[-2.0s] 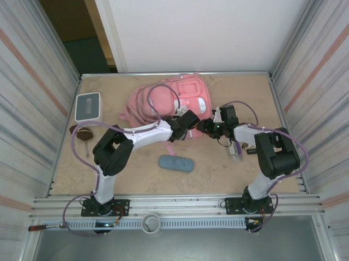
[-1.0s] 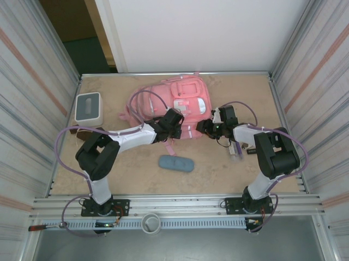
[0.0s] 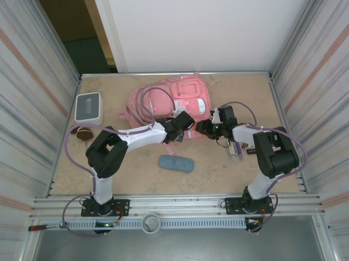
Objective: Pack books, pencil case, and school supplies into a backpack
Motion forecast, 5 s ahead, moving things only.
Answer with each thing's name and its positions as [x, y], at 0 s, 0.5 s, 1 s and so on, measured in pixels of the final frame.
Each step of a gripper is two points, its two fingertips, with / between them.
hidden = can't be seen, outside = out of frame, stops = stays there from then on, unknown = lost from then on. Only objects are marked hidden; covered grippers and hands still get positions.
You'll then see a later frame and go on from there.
pink backpack: [170, 107] [169, 107] [169, 107] [169, 107] [169, 107] [168, 107] [170, 107] [173, 106] [176, 106] [177, 106] [179, 106]
robot's left gripper: [172, 129]/[177, 130] [172, 127]/[177, 129] [172, 127]/[173, 128] [169, 126]/[170, 126] [166, 125]/[168, 125] [167, 126]/[168, 126] [162, 126]/[163, 127] [154, 125]/[155, 125] [166, 127]/[167, 127] [167, 127]/[169, 128] [161, 126]/[162, 127]
robot's right gripper: [195, 128]/[200, 131] [194, 129]/[199, 131] [194, 129]/[199, 132] [203, 130]/[208, 134] [201, 127]/[208, 131] [199, 132]/[201, 132] [204, 129]/[204, 129] [209, 124]/[209, 124] [210, 117]/[217, 120] [195, 126]/[202, 130] [207, 124]/[207, 124]

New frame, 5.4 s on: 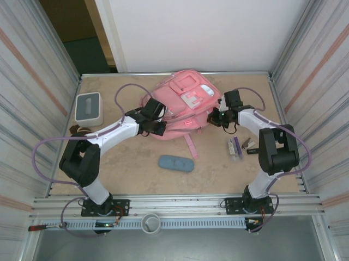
pink backpack: [181, 105] [185, 107] [186, 107] [187, 107] [188, 108] [188, 109] [188, 109] [188, 109] [188, 108] stops
robot's left gripper: [161, 126]/[162, 127] [175, 131]/[176, 131] [176, 131]/[177, 132] [174, 131]/[176, 132] [162, 126]/[163, 127] [175, 129]/[176, 130] [182, 132]/[183, 133] [182, 132]/[183, 132] [169, 128]/[170, 129] [178, 130]/[179, 130] [181, 131]/[182, 132]
robot's right gripper: [208, 120]/[208, 120] [212, 120]/[218, 124] [191, 126]/[200, 133] [198, 128]/[199, 128] [207, 126]/[207, 126] [214, 116]/[214, 117] [206, 128]/[215, 135] [201, 131]/[202, 131] [212, 122]/[212, 122] [214, 116]/[215, 116] [205, 127]/[213, 131]

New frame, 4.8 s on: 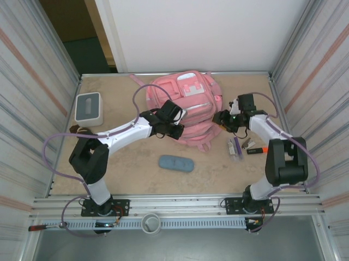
robot's left gripper: [181, 131]/[182, 131] [181, 131]/[182, 132] [171, 129]/[172, 129] [155, 119]/[156, 119] [149, 116]/[153, 116] [156, 126]/[164, 129] [160, 123]/[166, 127] [163, 124]/[166, 126] [164, 124]/[165, 124] [161, 117]/[162, 117] [158, 111]/[158, 112]
robot's right gripper: [213, 120]/[219, 125] [203, 129]/[207, 130] [211, 127]/[211, 127] [211, 128]/[211, 128] [211, 130]/[211, 130] [211, 130]/[211, 130] [211, 130]/[211, 130] stops

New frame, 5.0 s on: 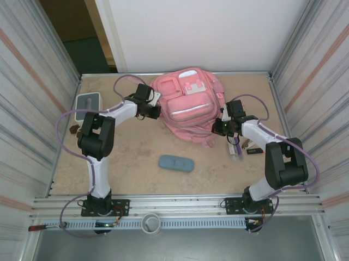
pink backpack: [188, 104] [188, 104] [188, 104] [188, 104] [188, 104] [188, 104] [188, 104] [185, 104] [184, 104] [183, 103] [180, 105]
blue pencil case: [176, 163] [176, 163] [176, 163] [176, 163] [176, 163] [176, 163] [176, 163] [176, 163] [178, 157] [181, 147] [186, 120]
robot's left gripper: [158, 111]/[158, 112] [153, 108]/[156, 108] [136, 104]/[143, 104] [170, 113]/[180, 122] [190, 110]/[199, 124] [195, 110]/[201, 122] [195, 111]/[196, 112] [184, 97]/[184, 98] [184, 97]/[185, 97] [182, 92]/[183, 92] [182, 83]/[182, 84]
robot's right gripper: [214, 129]/[214, 129] [213, 129]/[213, 129] [214, 130]/[214, 130] [211, 129]/[214, 130] [218, 129]/[231, 133] [218, 131]/[231, 136] [220, 129]/[234, 134] [181, 153]/[196, 143] [171, 170]/[179, 157] [175, 158]/[181, 151] [186, 115]/[194, 118]

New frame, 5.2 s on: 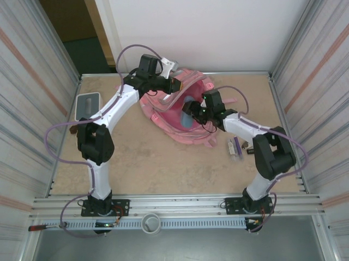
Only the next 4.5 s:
blue pencil case: [188, 111] [177, 102] [175, 100] [175, 100] hidden hidden hidden hidden hidden hidden
clear and white stationery box: [232, 150] [232, 150] [232, 150] [232, 150] [232, 150] [231, 150] [229, 151] [227, 151] [227, 150] [207, 120]
robot's right gripper: [184, 108]/[191, 113] [177, 95]/[184, 104] [176, 96]/[178, 99] [195, 104]/[202, 108] [223, 138]/[238, 143] [223, 146]/[237, 149] [219, 147]/[231, 149] [217, 149]/[232, 151] [223, 149]/[230, 151] [207, 119]/[213, 122]

